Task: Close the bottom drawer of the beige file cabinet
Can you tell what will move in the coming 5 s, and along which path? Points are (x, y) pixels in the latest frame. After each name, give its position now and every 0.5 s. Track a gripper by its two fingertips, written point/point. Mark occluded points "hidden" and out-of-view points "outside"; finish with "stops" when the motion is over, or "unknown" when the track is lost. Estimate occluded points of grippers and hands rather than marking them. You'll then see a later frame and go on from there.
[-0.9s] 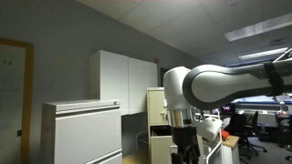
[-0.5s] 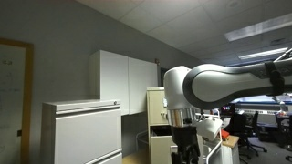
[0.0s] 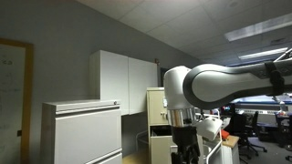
beige file cabinet drawer: (175, 154) (175, 154) (175, 154) (175, 154) (175, 154) (175, 154) (173, 150) (172, 146) (171, 143) stops
gripper: outside outside (181, 158)/outside (173, 157)/(170, 162) (163, 152)/(163, 152) (158, 149)/(158, 149) (156, 139)/(156, 139) (156, 132)/(156, 132) (156, 127)/(156, 127) (154, 129)/(154, 129) (154, 129)/(154, 129)

